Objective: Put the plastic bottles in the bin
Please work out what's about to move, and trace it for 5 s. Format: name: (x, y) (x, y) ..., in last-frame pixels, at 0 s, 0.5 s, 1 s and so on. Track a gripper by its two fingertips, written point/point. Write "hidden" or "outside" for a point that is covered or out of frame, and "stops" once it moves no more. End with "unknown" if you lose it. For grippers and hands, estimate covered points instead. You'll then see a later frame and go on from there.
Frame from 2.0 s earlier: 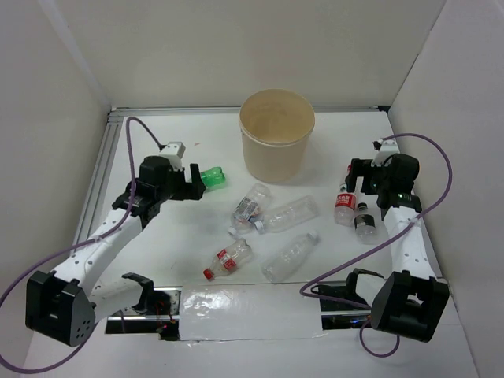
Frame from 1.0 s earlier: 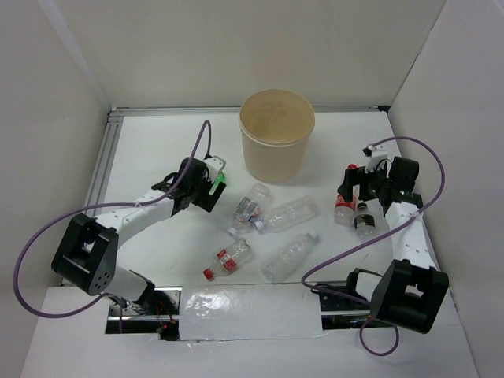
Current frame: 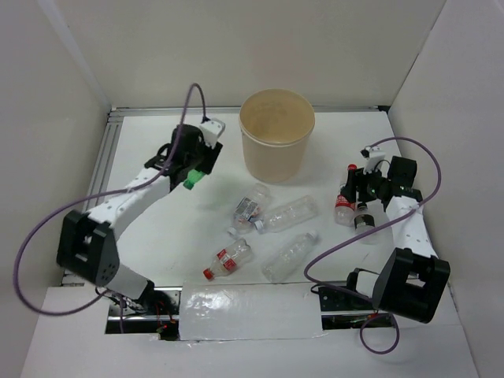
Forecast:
green bottle: (199, 168) (248, 106) (276, 130) (278, 136) (274, 143) (272, 143) hidden hidden (269, 143) hidden (269, 143)
large red-label bottle: (346, 196) (346, 196) (348, 196) (356, 181) (319, 72) (268, 110) (270, 135) stops
small red-label bottle: (229, 259) (229, 259) (229, 259) (229, 259) (229, 259) (229, 264) (235, 248) (269, 145) (280, 110) (276, 142) (276, 143)
robot's left gripper: (202, 153)/(215, 161) (244, 81)/(258, 90) (269, 93)/(291, 102) (227, 159)/(248, 174) (229, 236)/(248, 252) (225, 254)/(246, 269) (231, 257)/(242, 265) (271, 123)/(285, 129) (266, 93)/(291, 97) (242, 118)/(268, 129) (214, 195)/(237, 205)
robot's right gripper: (341, 192)/(357, 189) (343, 190)/(364, 191) (342, 194)/(362, 197) (350, 181)/(359, 181) (310, 84)/(319, 75) (263, 113)/(276, 98) (319, 120)/(325, 113) (330, 198)/(341, 186) (340, 202)/(361, 192) (360, 201)/(387, 200) (362, 217)/(384, 218)

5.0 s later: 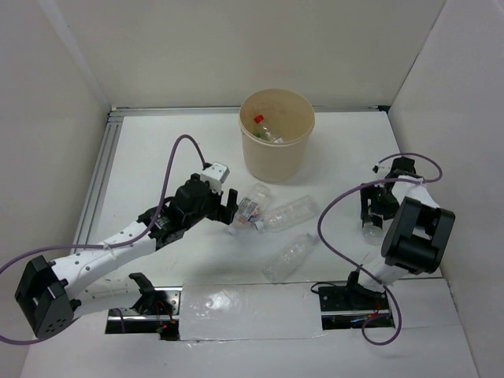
small black-label bottle: (373, 225) (373, 220) (332, 105) (275, 123) hidden hidden hidden hidden hidden hidden hidden
clear bottle with blue-orange label: (249, 209) (249, 209) (249, 209) (249, 209) (249, 208) (254, 167) (279, 125) (284, 136) stops
clear bottle with blue-white cap: (287, 215) (287, 215) (287, 215) (287, 215) (287, 215) (287, 215) (287, 215) (287, 215) (279, 210) (257, 158) (267, 117)
robot's left gripper: (214, 195)/(237, 205) (216, 195)/(239, 205) (222, 203)/(244, 214) (234, 196)/(256, 208) (246, 202)/(260, 209) (248, 166)/(262, 177) (278, 94)/(303, 103) (246, 129)/(272, 143) (211, 233)/(233, 245) (224, 236)/(244, 249) (266, 223)/(284, 241)
robot's right gripper: (362, 218)/(384, 218) (360, 212)/(377, 213) (316, 102)/(330, 89) (268, 106)/(283, 89) (308, 112)/(323, 101) (316, 195)/(327, 182) (311, 211)/(318, 193) (300, 223)/(299, 200) (292, 217)/(290, 209) (268, 166)/(269, 148) (270, 124)/(282, 101)

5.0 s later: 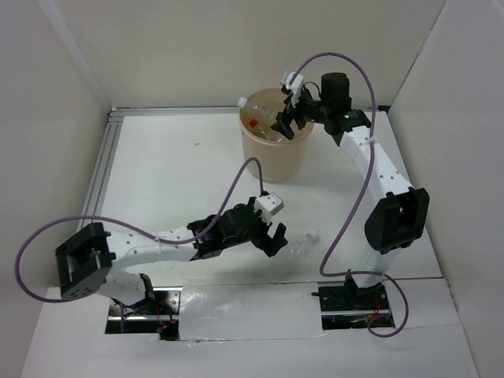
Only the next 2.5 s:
clear bottle with white cap: (290, 257) (290, 257) (287, 239) (281, 101) (282, 125) (282, 128)
robot's left gripper: (269, 223)/(287, 242) (295, 243)/(308, 263) (295, 229)/(300, 236) (283, 81)/(294, 86) (273, 101)/(296, 112) (252, 124)/(277, 141)
robot's right gripper: (271, 126)/(283, 102) (338, 133)/(360, 116) (369, 167)/(373, 165) (355, 195)/(372, 183) (351, 203)/(368, 189) (354, 202)/(374, 193)

